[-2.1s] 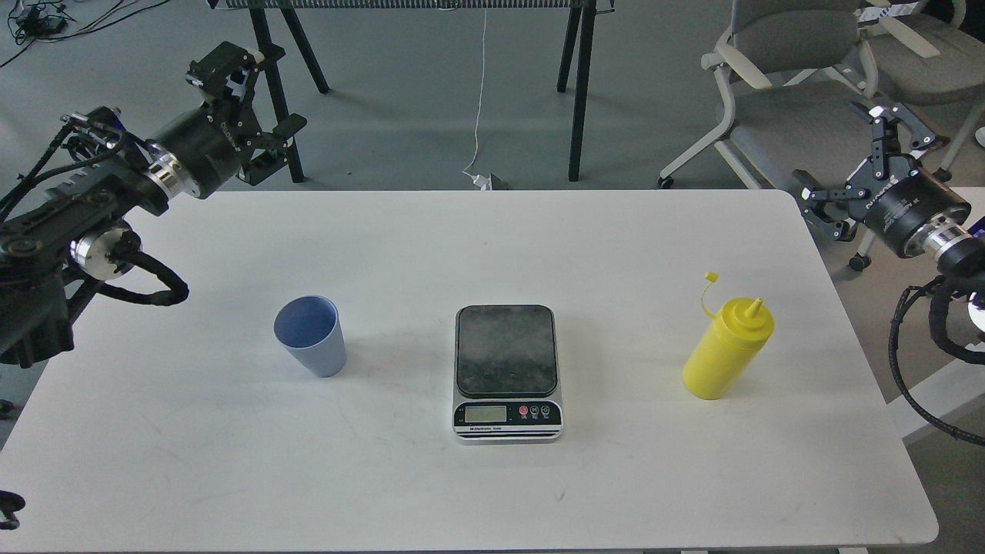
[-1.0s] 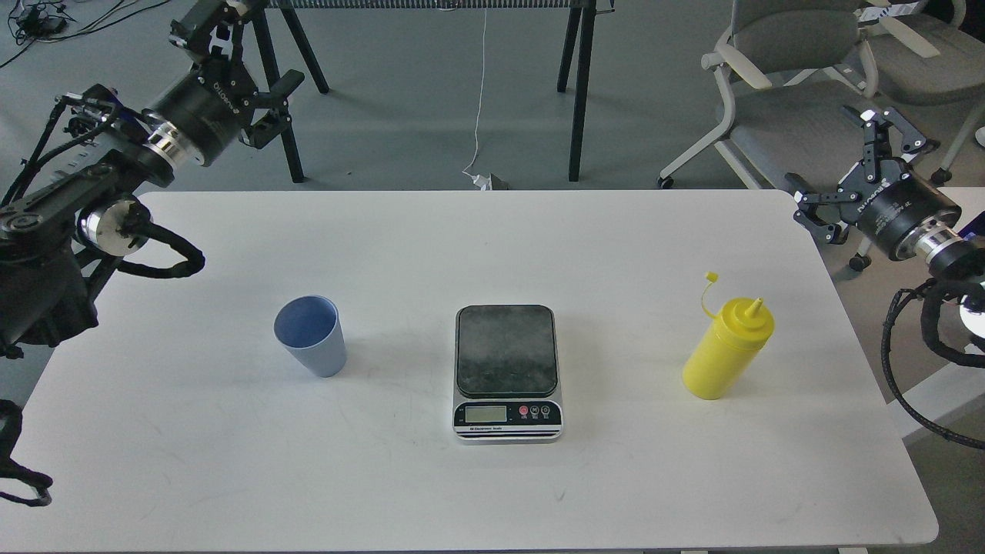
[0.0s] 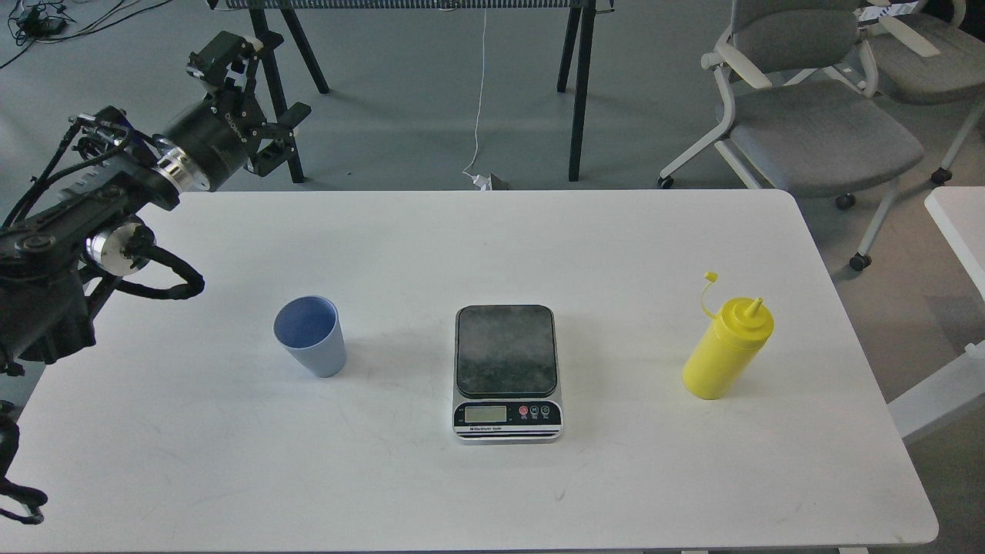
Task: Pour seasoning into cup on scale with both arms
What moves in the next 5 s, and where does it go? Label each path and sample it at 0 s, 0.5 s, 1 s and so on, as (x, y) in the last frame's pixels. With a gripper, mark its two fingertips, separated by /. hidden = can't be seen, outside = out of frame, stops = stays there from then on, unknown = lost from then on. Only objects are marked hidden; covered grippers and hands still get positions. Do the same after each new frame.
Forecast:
blue plastic cup: (311, 336) (311, 336) (311, 336) (311, 336) (311, 336) (311, 336) (311, 336) (311, 334) (315, 319) (340, 259) (454, 281)
robot's left gripper: (280, 41)/(306, 106) (306, 67)/(295, 115) (358, 201)/(316, 177) (328, 310)/(297, 260) (339, 316)/(307, 271) (313, 335)/(281, 292) (311, 337)/(287, 304) (304, 321)/(303, 320) (303, 313)/(303, 313) (325, 241)/(325, 241) (455, 270)/(455, 270)
robot's right gripper: outside outside/(948, 156) (895, 89)/(821, 142) (883, 99)/(813, 152) (880, 104)/(811, 157) (886, 104)/(816, 157) (888, 106)/(818, 160) stops

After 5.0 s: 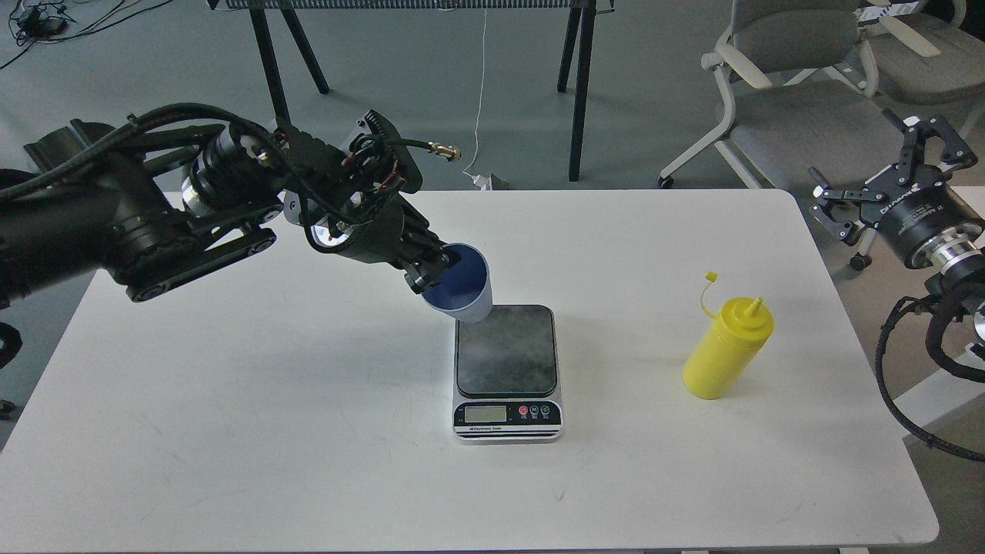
blue plastic cup: (457, 282) (492, 309) (509, 325) (505, 328) (502, 329) (501, 327) (506, 324) stops
robot's left gripper: (458, 271)/(458, 271) (500, 299)/(500, 299) (503, 311)/(503, 310) (499, 323)/(499, 322) (493, 315)/(492, 313) (499, 322)/(491, 305) (506, 327)/(489, 295) (550, 301)/(513, 261) (558, 71)/(512, 91) (301, 14)/(294, 74) (288, 74)/(290, 131)
robot's right gripper: (887, 112)/(818, 165) (889, 112)/(819, 165) (906, 110)/(834, 164) (906, 114)/(835, 167) (905, 114)/(834, 167) (905, 117)/(835, 170) (903, 120)/(833, 173) (904, 122)/(833, 174) (906, 111)/(835, 164) (903, 104)/(832, 158) outside/(983, 58)

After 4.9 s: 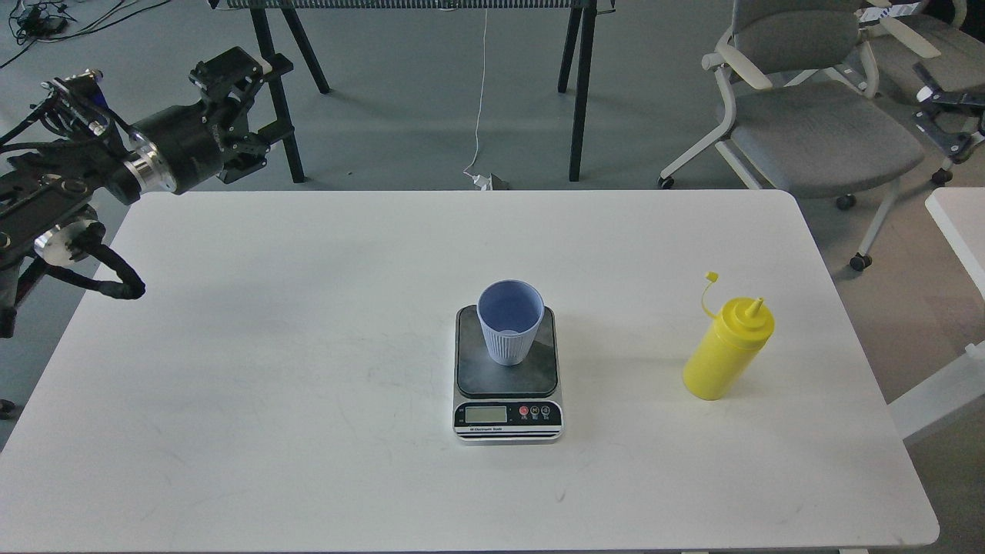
robot's left gripper: (287, 65)/(289, 123) (291, 116)/(290, 170) (289, 135)/(288, 187) (304, 144)/(302, 196) (307, 144)/(306, 196) (305, 158)/(303, 210) (315, 165)/(314, 217) (316, 171)/(314, 222) (316, 173)/(314, 224) (315, 178)/(313, 229) (313, 184)/(311, 235)
robot's right gripper: outside/(926, 61) outside outside outside outside outside (963, 315)/(887, 344) (896, 327)/(828, 361) (835, 340)/(773, 375) (794, 360)/(736, 397) (781, 358)/(724, 394)

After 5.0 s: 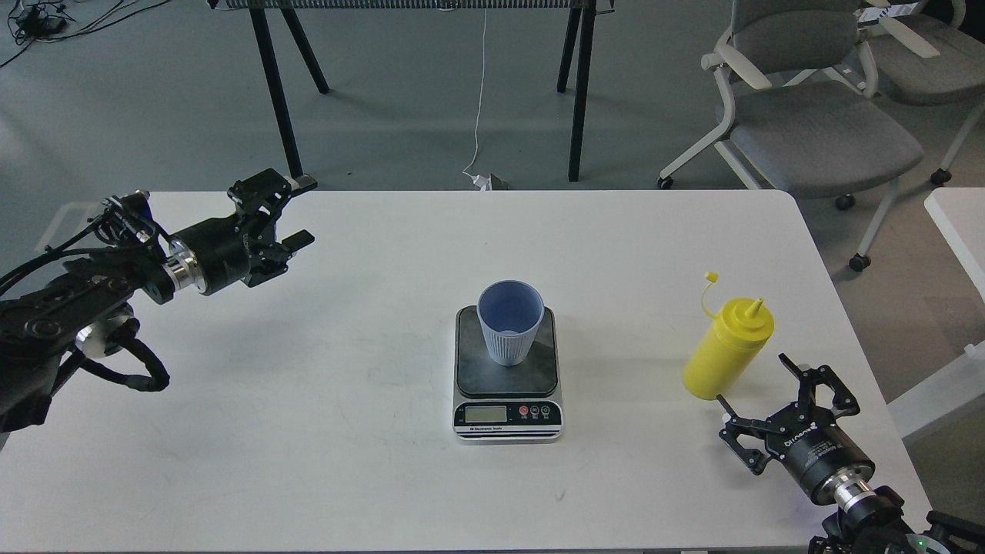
yellow squeeze bottle: (728, 348) (728, 348) (728, 347) (728, 345) (729, 339) (722, 333) (722, 328) (768, 256) (733, 160) (674, 124) (613, 149)
robot's right gripper: (781, 358)/(724, 394) (765, 352)/(709, 387) (756, 342)/(699, 377) (752, 329)/(695, 364) (737, 330)/(711, 346) (728, 332)/(718, 338) (727, 329)/(718, 334) (779, 249)/(770, 256) (745, 155)/(737, 164) (682, 105)/(678, 116) (616, 139)/(617, 147)

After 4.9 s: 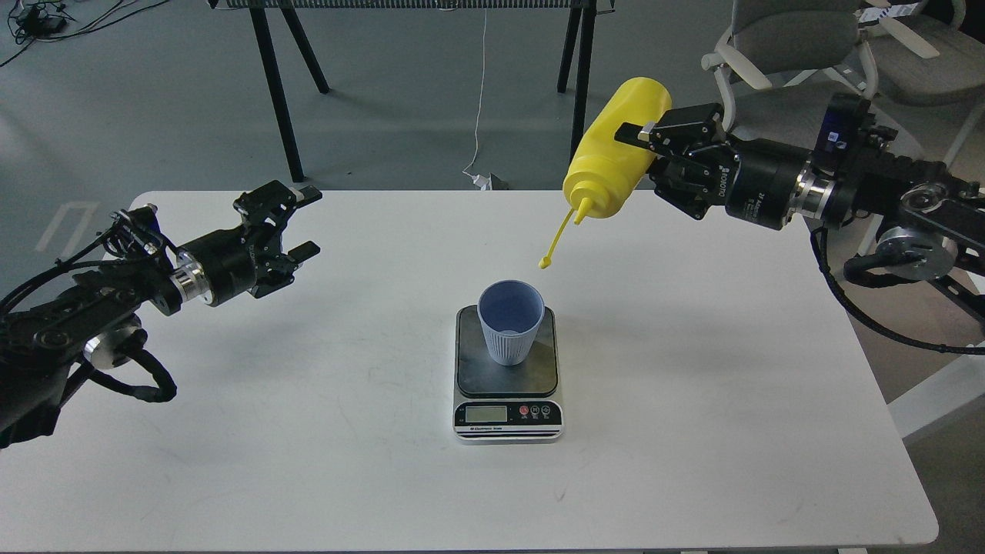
yellow squeeze bottle: (617, 148) (577, 160) (540, 168) (525, 173) (510, 178) (504, 178) (502, 176) (538, 91) (665, 13) (798, 113) (770, 222)
robot's right gripper: (621, 134)/(621, 143) (579, 148)/(582, 155) (539, 159)/(544, 165) (512, 184)/(518, 189) (505, 174)/(512, 178) (498, 169)/(504, 172) (501, 165)/(508, 168) (541, 79)/(544, 88) outside/(676, 11) (807, 117)/(796, 124) (774, 232)/(763, 236)

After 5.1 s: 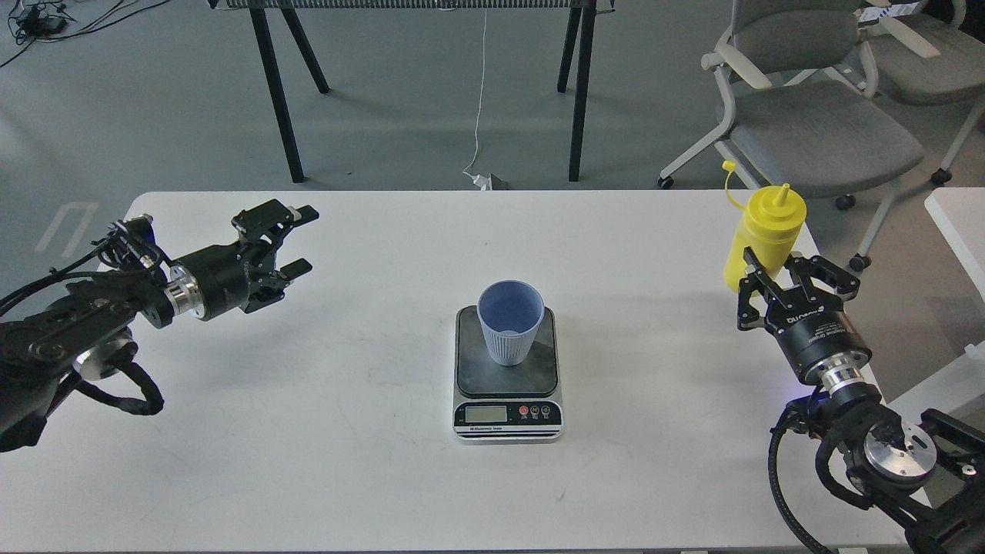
yellow squeeze bottle: (765, 240) (735, 286) (724, 307) (716, 321) (721, 330) stops
robot's left gripper: (315, 216)/(309, 264) (317, 218)/(310, 266) (317, 217)/(311, 265) (316, 217)/(310, 265) (317, 216)/(311, 264) (314, 216)/(307, 263) (313, 217)/(307, 265) (308, 208)/(303, 257) (302, 202)/(297, 251) (281, 174)/(279, 224) (268, 113)/(276, 169)
robot's right gripper: (766, 248)/(755, 252) (741, 292)/(731, 295) (729, 307)/(717, 311) (729, 319)/(703, 328) (750, 319)/(689, 341) (754, 350)/(693, 372) (799, 354)/(734, 379) (952, 304)/(875, 342) outside/(971, 127) (938, 35)/(854, 96) (838, 47)/(773, 100)

